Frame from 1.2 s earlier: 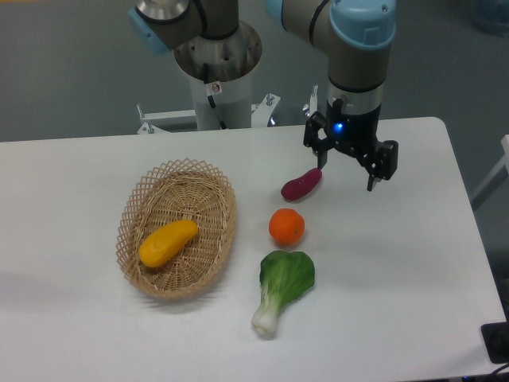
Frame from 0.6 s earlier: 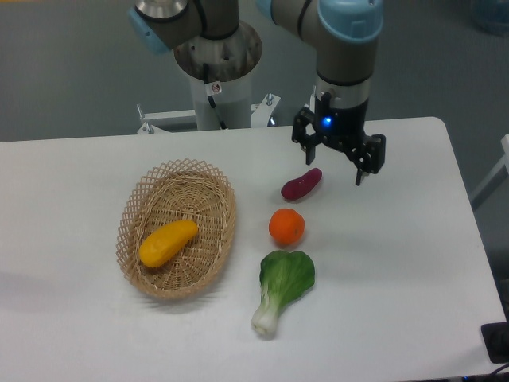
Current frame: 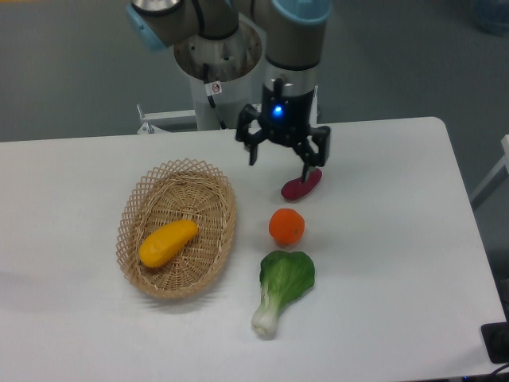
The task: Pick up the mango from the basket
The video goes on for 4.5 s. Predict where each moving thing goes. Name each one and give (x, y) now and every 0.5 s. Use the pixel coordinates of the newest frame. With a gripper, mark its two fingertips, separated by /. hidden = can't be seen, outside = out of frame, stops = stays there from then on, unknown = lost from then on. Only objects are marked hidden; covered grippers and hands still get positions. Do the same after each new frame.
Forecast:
yellow mango: (168, 243) (168, 243) (168, 243) (168, 243) (168, 243) (168, 243) (170, 245) (204, 242) (239, 239) (307, 211)
gripper: (301, 177)/(254, 161) (238, 206)/(193, 191) (214, 228)/(174, 212) (199, 242)/(162, 224) (185, 248)/(151, 228) (184, 250)/(156, 233) (180, 248)/(164, 239) (183, 249)/(167, 240) (253, 239)/(234, 232) (333, 209)/(313, 199)

